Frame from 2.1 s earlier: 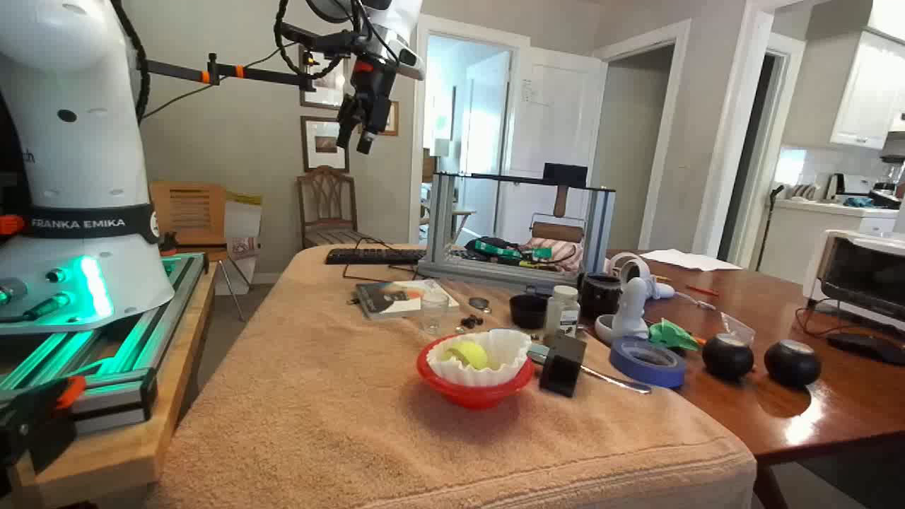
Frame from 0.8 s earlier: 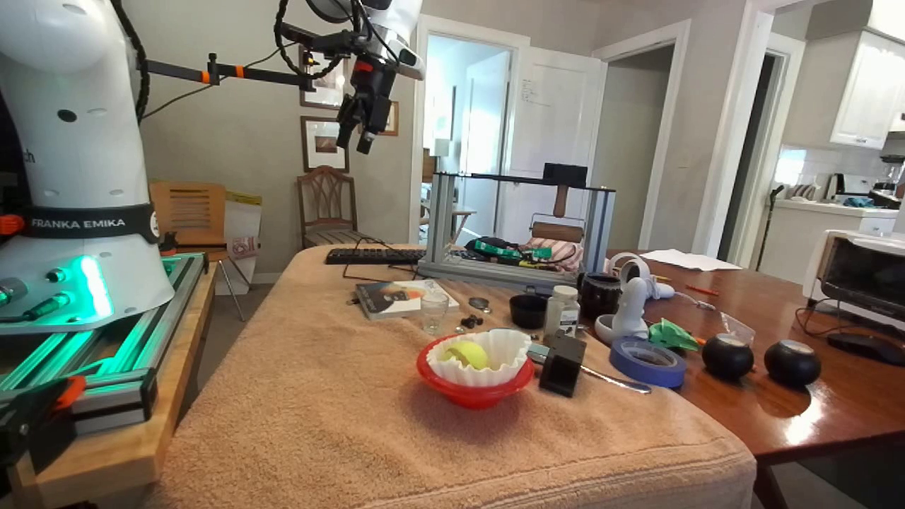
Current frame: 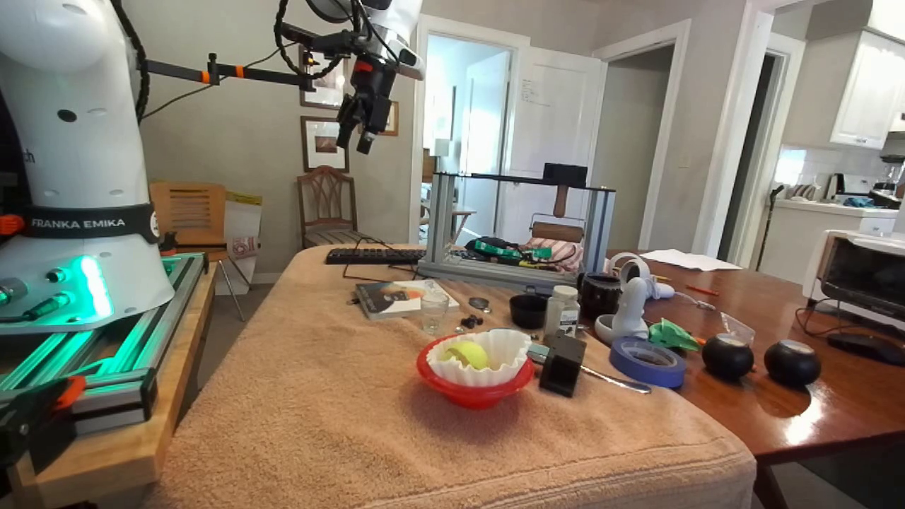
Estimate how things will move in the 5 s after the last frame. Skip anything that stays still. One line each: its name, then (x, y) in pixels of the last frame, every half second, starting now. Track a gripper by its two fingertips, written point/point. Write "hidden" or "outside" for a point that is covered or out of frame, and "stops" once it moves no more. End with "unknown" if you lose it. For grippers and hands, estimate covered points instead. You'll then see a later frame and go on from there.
gripper: (362, 153)/(342, 148) (371, 152)/(346, 148) (410, 147)/(382, 143) (442, 136)/(417, 134) (442, 136)/(416, 135) (454, 141)/(434, 140) (506, 156)/(486, 155) (527, 172)/(508, 170) (557, 196)/(536, 192) (567, 236)/(546, 222) (571, 243)/(548, 227)

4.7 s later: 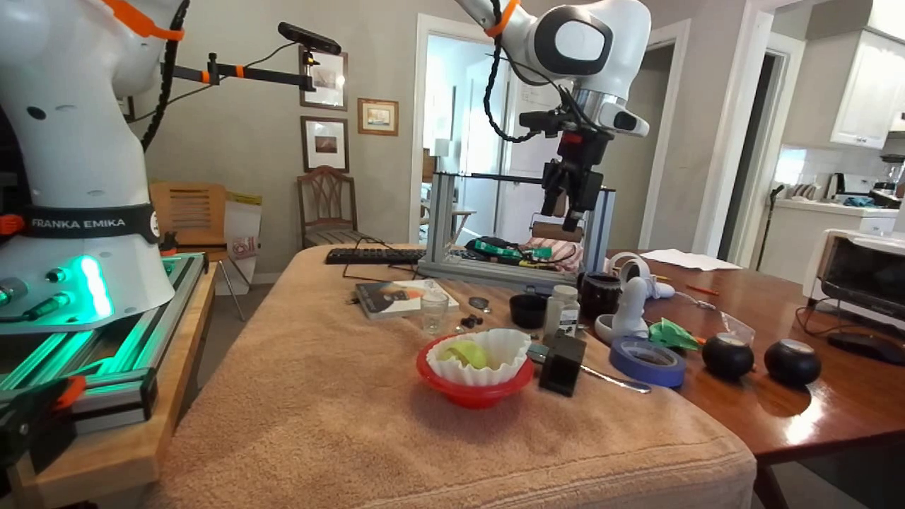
gripper: (567, 232)/(546, 218) (576, 260)/(550, 242) (585, 292)/(556, 269) (590, 300)/(563, 277) (589, 317)/(560, 291) (583, 331)/(557, 301) (580, 330)/(558, 300) (577, 329)/(560, 298) stops

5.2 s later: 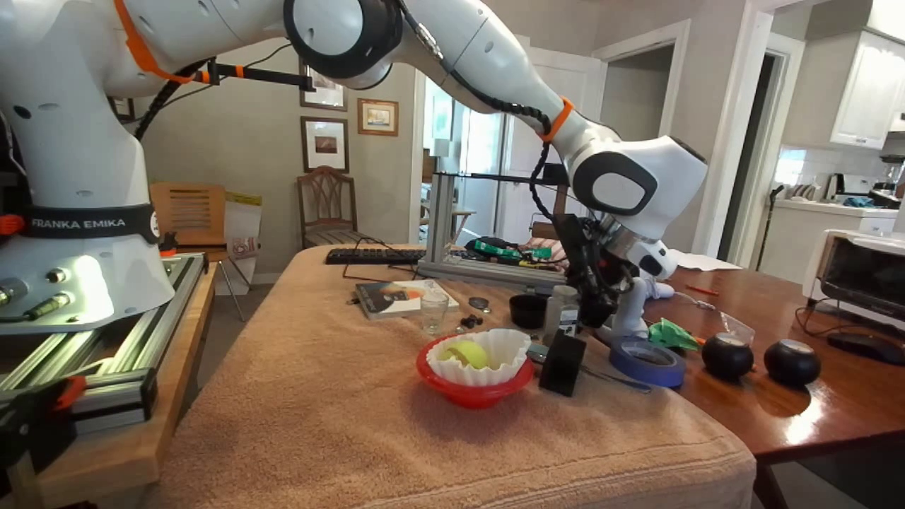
gripper: (573, 333)/(562, 304) (569, 335)/(560, 310) (574, 330)/(566, 307) (576, 334)/(569, 311) (584, 335)/(577, 314) (580, 333)/(575, 317) (575, 324)/(574, 319) (580, 307)/(580, 305) (582, 309)/(582, 307) (578, 317)/(578, 310) (575, 329)/(573, 303)

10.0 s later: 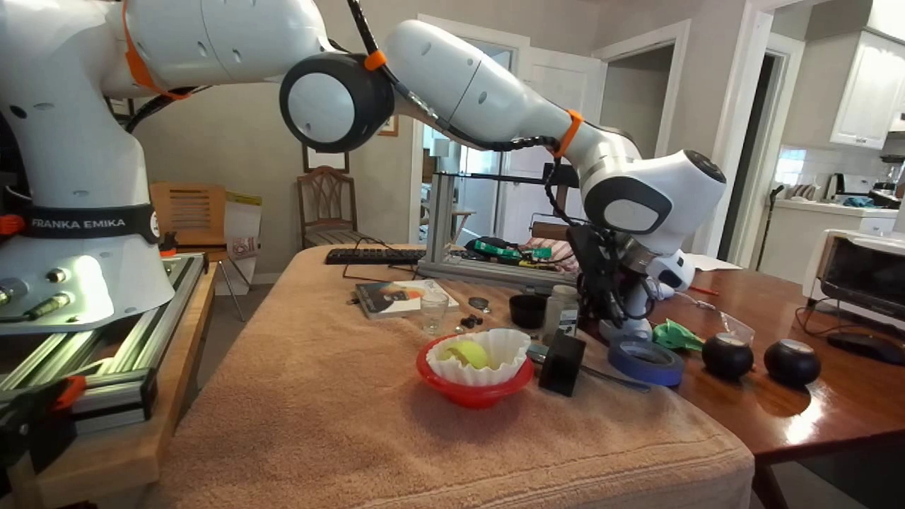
knife with brown wooden handle: (568, 324) (578, 304) (587, 285) (582, 266) (548, 239) (532, 233) (553, 224) (574, 210) (581, 219) (529, 187) (469, 196)
gripper: (584, 322)/(583, 319) (585, 317)/(584, 315) (617, 277)/(616, 275) (617, 261)/(617, 259) (576, 229)/(574, 226) (561, 231)/(560, 228) (591, 222)/(590, 219) (618, 207)/(618, 203) (622, 215)/(622, 211) (586, 187)/(585, 183) (523, 199)/(522, 195)

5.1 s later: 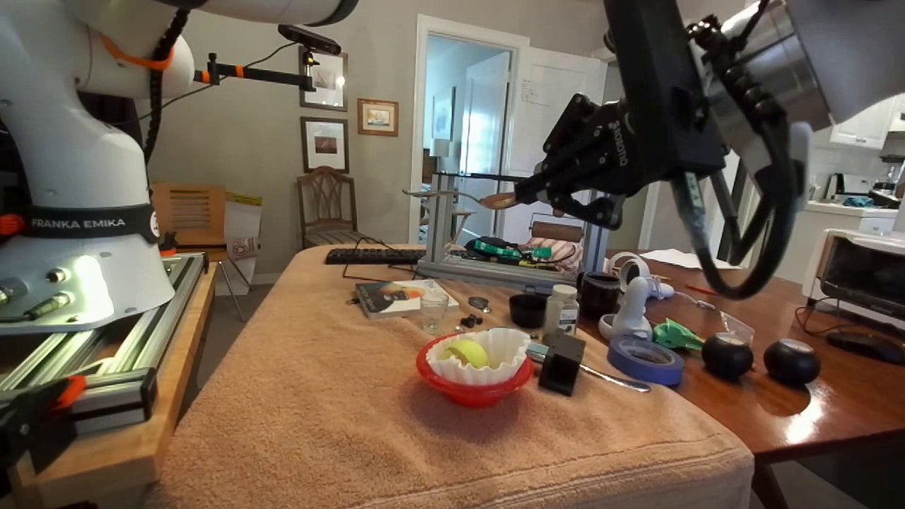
knife with brown wooden handle: (461, 198) (442, 224) (446, 257) (427, 254) (424, 249) (429, 259) (447, 262) (468, 263) (503, 264) (496, 257) (506, 267)
gripper: (519, 203)/(518, 198) (492, 234)/(492, 230) (495, 287)/(494, 284) (466, 265)/(466, 262) (459, 257)/(459, 254) (467, 255)/(467, 252) (442, 242)/(441, 238) (488, 245)/(487, 242) (521, 253)/(520, 251) (519, 248)/(518, 245) (539, 262)/(537, 260)

